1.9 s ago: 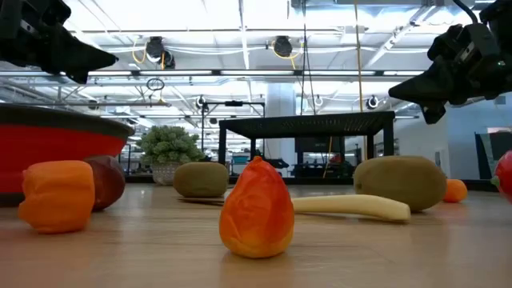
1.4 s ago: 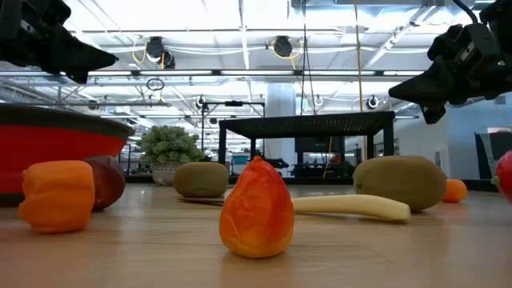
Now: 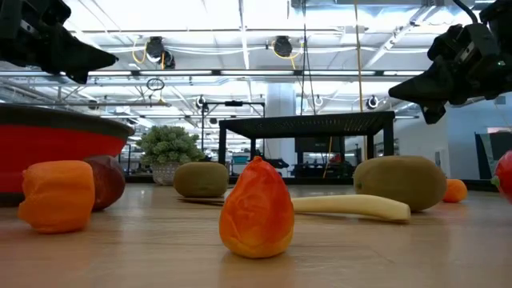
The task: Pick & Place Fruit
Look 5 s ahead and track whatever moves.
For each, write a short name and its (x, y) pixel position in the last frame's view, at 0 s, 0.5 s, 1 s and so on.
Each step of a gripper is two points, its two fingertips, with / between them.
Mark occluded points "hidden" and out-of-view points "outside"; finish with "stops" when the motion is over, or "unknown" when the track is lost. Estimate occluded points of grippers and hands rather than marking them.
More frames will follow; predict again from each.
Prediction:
robot's left gripper: (116, 60)/(115, 59) (116, 60)/(115, 59) (116, 60)/(115, 59) (117, 52)/(116, 50) (130, 46)/(129, 44) (142, 55)/(142, 53) (62, 85)/(63, 82) outside outside outside outside

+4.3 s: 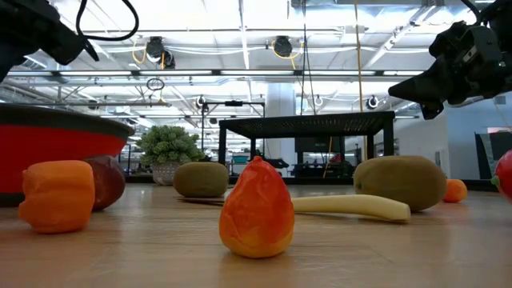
red collapsible bowl with grey rim: (36, 154) (36, 154) (36, 154) (36, 154) (36, 154) (39, 155) (42, 156) (43, 151) (74, 110) (136, 36) (156, 0)
robot's left gripper: outside outside outside outside outside outside outside outside (15, 103)/(15, 103) (110, 43)/(110, 43) outside

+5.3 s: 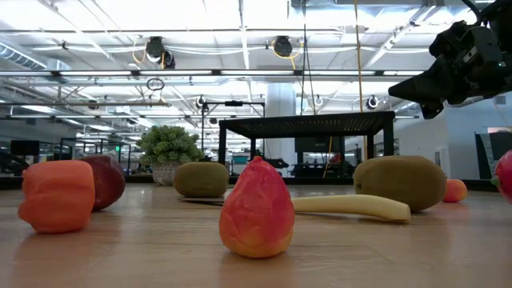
red collapsible bowl with grey rim: hidden hidden (250, 0) (258, 10) (269, 24) (278, 41) (282, 60) (279, 77) (276, 94) stops
robot's left gripper: outside outside outside (243, 20)/(243, 20) (241, 48)/(241, 48) (254, 56)/(254, 56) (247, 79)/(247, 79) (244, 95)/(244, 95) (244, 100)/(244, 100) (246, 104)/(246, 104) (245, 105)/(245, 105)

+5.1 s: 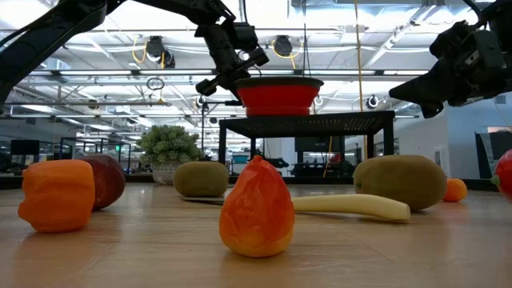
robot's left gripper: (245, 105)/(245, 105) (245, 105)/(246, 104) (242, 107)/(250, 102) (237, 110)/(250, 102) (225, 95)/(237, 87) (191, 56)/(205, 50) (199, 13)/outside outside (218, 34)/(217, 23) (196, 91)/(190, 87) (199, 118)/(195, 116)

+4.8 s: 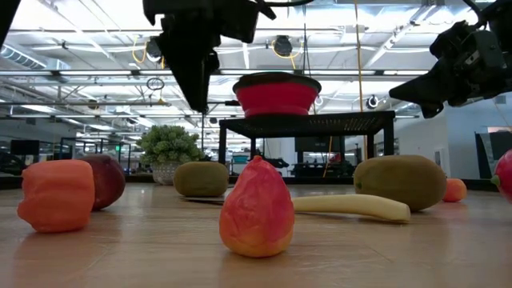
brown kiwi: (201, 180) (201, 180) (201, 180) (201, 180) (201, 180) (201, 180) (200, 172) (196, 130) (193, 89) hidden hidden
robot's left gripper: (197, 114)/(192, 110) (202, 121)/(198, 120) (202, 134)/(195, 135) (212, 142)/(207, 146) (212, 144)/(210, 149) (210, 175)/(205, 187) (206, 187)/(199, 201) (202, 189)/(196, 198) (188, 127)/(188, 129) (226, 15)/outside outside

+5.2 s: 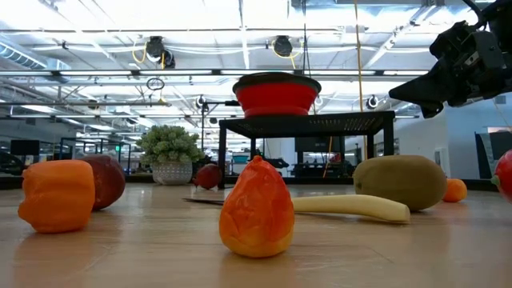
brown kiwi: hidden hidden hidden hidden hidden hidden (262, 2) (270, 30) hidden hidden hidden
robot's left gripper: outside outside outside outside outside outside (259, 5)/outside (271, 49)/(281, 43) (266, 89)/(275, 85) (263, 90)/(272, 86) (267, 94)/(276, 90)

